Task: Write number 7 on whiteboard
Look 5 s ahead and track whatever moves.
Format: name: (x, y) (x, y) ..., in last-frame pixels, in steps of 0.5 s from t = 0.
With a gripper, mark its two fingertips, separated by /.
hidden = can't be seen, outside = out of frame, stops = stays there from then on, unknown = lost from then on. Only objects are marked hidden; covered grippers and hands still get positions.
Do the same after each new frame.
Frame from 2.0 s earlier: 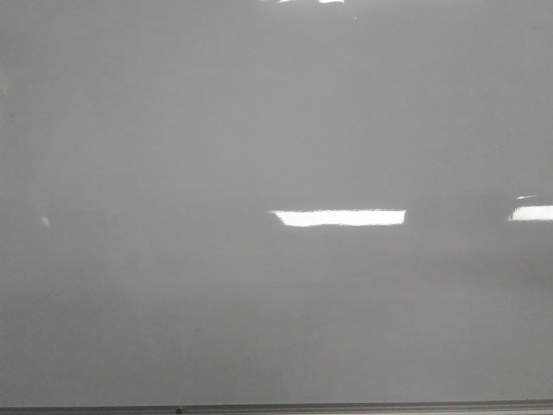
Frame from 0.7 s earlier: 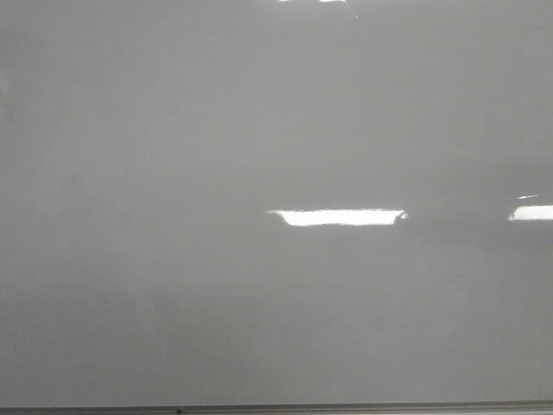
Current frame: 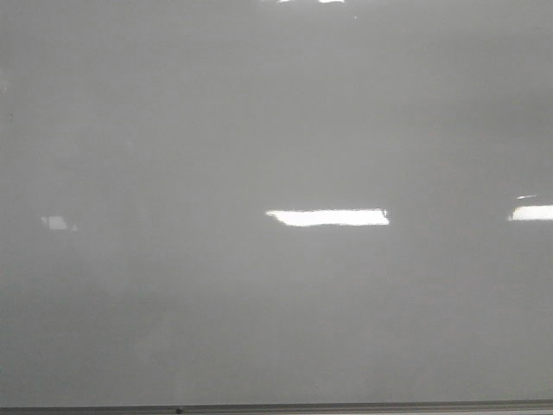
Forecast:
right gripper: outside outside outside outside outside outside outside outside outside (512, 118)/(480, 73) (391, 93)/(366, 54)

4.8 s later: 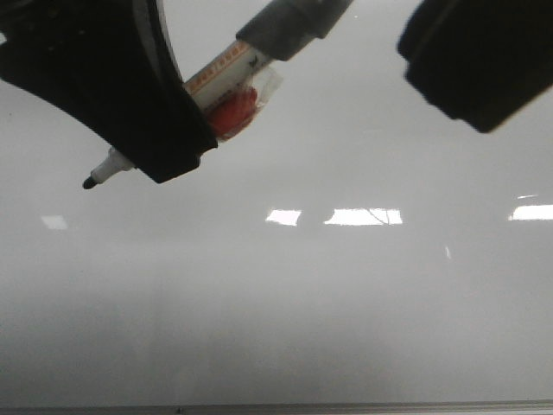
marker with red magnet: (221, 86) (221, 86) (221, 86) (229, 72) (395, 12) (464, 9) (382, 18) (318, 32) (352, 40) (362, 100) (431, 79)
left gripper: (178, 171)/(197, 145) (178, 171)/(197, 145) (179, 171)/(198, 145) (157, 111)/(182, 79) outside outside outside outside outside outside outside
right gripper: (436, 102)/(410, 59) (324, 78)/(300, 48) (282, 65)/(257, 41) (297, 46)/(267, 24) outside outside outside (342, 32)/(330, 17) (378, 43)/(366, 26) (391, 109)/(381, 90) outside

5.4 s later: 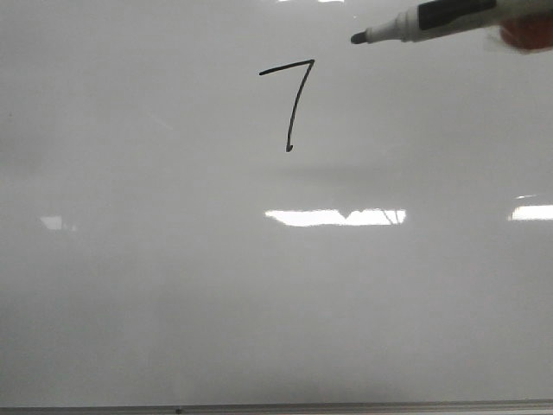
marker with red magnet: (520, 10) (537, 9) (489, 19) (446, 52) (438, 72) (397, 76) (185, 68) hidden hidden hidden hidden
left gripper: outside outside outside (348, 96)/(320, 77) (364, 132)/(336, 113) (326, 117)/(300, 107) (140, 84)/(125, 71) outside outside outside outside
right gripper: outside outside outside (544, 54)/(515, 22) (545, 54)/(516, 23) (547, 49)/(520, 21) (550, 16)/(537, 2) (551, 16)/(536, 2) (551, 13)/(537, 2) (551, 13)/(537, 2) outside

